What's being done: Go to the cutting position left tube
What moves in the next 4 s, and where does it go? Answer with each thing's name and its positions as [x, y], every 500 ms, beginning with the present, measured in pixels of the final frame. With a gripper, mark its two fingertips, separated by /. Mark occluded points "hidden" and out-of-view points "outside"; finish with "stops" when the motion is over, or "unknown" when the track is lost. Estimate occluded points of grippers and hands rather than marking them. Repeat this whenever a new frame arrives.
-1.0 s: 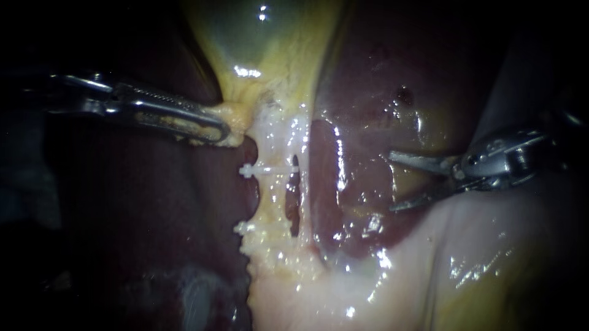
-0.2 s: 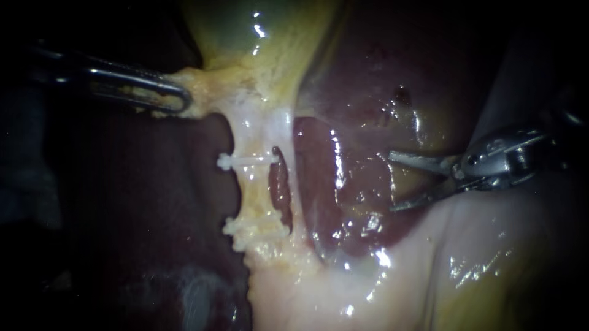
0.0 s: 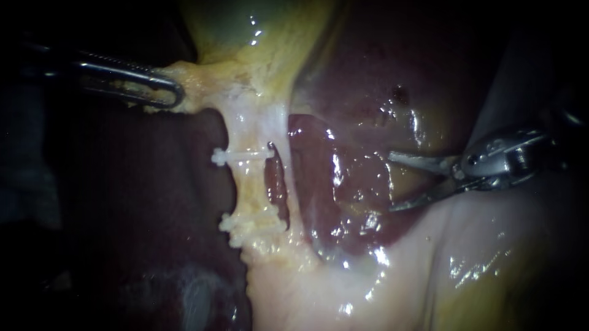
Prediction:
pale tube with white clips: [249, 182] [251, 185] [252, 186] [252, 187] [251, 187] [248, 186] [242, 186] [236, 186] [232, 186]
right gripper: [388, 154]/[388, 211] [333, 164]/[324, 219] [287, 170]/[280, 219] [273, 166]/[263, 210] [268, 168]/[253, 206] [241, 175]/[221, 211] [217, 176]/[204, 216] [192, 178]/[186, 220] [178, 179]/[176, 223]

